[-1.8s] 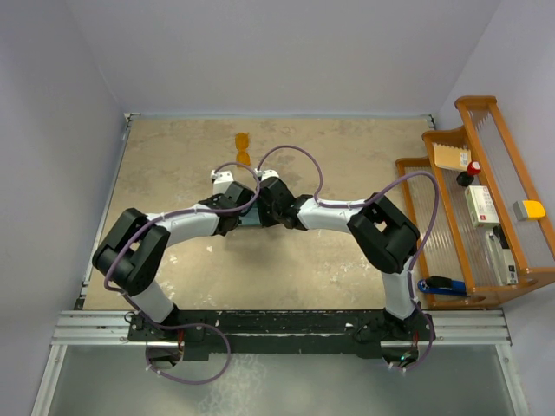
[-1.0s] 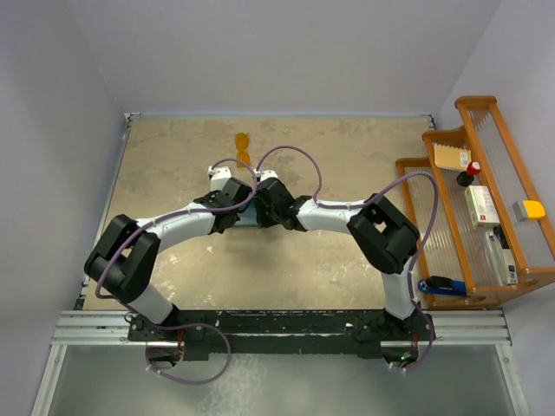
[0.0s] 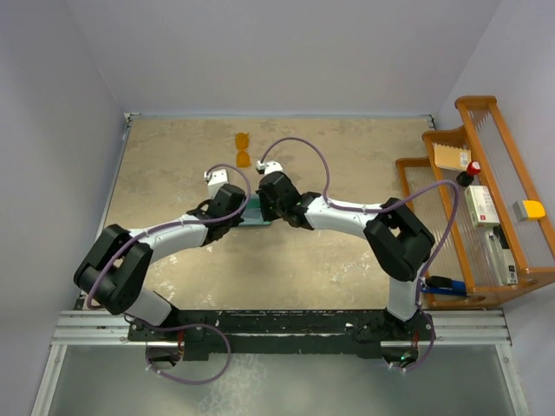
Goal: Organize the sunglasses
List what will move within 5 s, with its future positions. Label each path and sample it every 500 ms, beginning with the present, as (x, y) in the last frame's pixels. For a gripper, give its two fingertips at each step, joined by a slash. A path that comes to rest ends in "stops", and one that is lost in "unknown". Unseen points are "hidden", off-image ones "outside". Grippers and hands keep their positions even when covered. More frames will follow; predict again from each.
robot's left gripper: (232, 215)/(233, 214) (236, 212)/(237, 212) (234, 217)/(235, 217) (232, 217)/(233, 216) (231, 217)/(232, 216) (227, 219)/(228, 218) (223, 203)/(224, 203) (220, 196)/(221, 196) (217, 187)/(218, 187) (224, 187)/(225, 187) (226, 191)/(227, 191)
robot's right gripper: (263, 210)/(263, 210) (261, 216)/(261, 216) (259, 215)/(259, 215) (259, 217)/(259, 217) (268, 216)/(268, 216) (273, 216)/(273, 216) (277, 212)/(277, 212) (279, 227)/(279, 227) (273, 231)/(273, 231) (272, 232)/(272, 232) (272, 222)/(272, 222)

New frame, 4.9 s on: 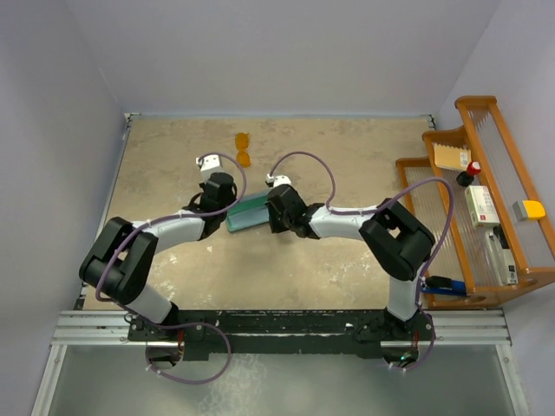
robot's left gripper: (226, 191)/(227, 190) (229, 201)/(231, 201) (235, 210)/(236, 210) (229, 209)/(230, 209) (222, 198)/(227, 197) (218, 201)/(226, 199) stops
robot's right gripper: (272, 223)/(272, 223) (268, 215)/(268, 215) (265, 212)/(265, 212) (265, 212)/(265, 212) (256, 176)/(265, 174) (248, 171)/(260, 167) (243, 159)/(255, 156) (238, 162)/(250, 159) (235, 157)/(246, 154) (237, 160)/(245, 158) (241, 159)/(241, 159)

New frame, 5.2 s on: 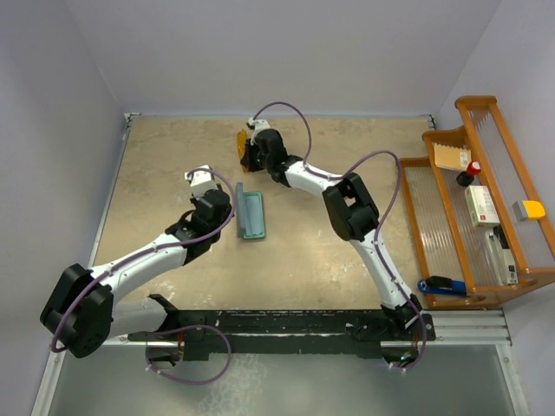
orange sunglasses: (244, 150) (258, 161) (277, 166) (271, 190) (261, 199) (254, 207) (251, 209) (251, 213) stops
robot's left gripper: (217, 202)/(225, 200) (217, 202)/(225, 200) (217, 201)/(224, 199) (217, 216)/(224, 214) (219, 221)/(226, 219) stops
robot's right gripper: (243, 162)/(243, 162) (258, 177)/(258, 177) (276, 179)/(276, 179) (271, 203)/(271, 203) (260, 212)/(260, 212) (253, 218)/(253, 218) (250, 221)/(250, 221) (250, 224)/(250, 224) (248, 225)/(248, 225) (246, 226)/(248, 226) (246, 229)/(250, 229)

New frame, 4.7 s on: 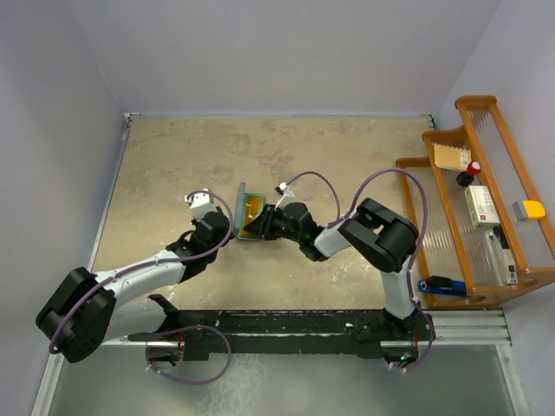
robot's left gripper: (221, 224)/(228, 222) (221, 224)/(228, 222) (221, 225)/(228, 223) (223, 222)/(230, 220) (223, 222)/(229, 220) (222, 222)/(229, 220) (218, 210)/(226, 207) (232, 209)/(240, 207) (238, 206)/(240, 206) (252, 208)/(253, 207) (247, 215)/(251, 215)
robot's right gripper: (245, 228)/(249, 228) (248, 229)/(253, 229) (262, 223)/(262, 223) (260, 205)/(260, 205) (256, 206)/(256, 206) (255, 207)/(255, 207) (263, 206)/(263, 206) (270, 216)/(270, 216) (265, 217)/(265, 217) (263, 214)/(263, 214) (267, 213)/(267, 213)

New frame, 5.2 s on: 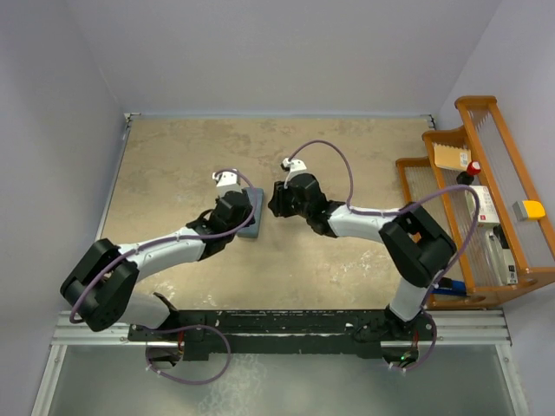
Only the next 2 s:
robot's left gripper: (244, 209)/(252, 208) (235, 202)/(262, 199) (231, 201)/(261, 197) (228, 201)/(258, 196) unknown
robot's right gripper: (269, 205)/(277, 203) (281, 200)/(296, 196) (289, 208)/(316, 200) (298, 210)/(325, 203) unknown

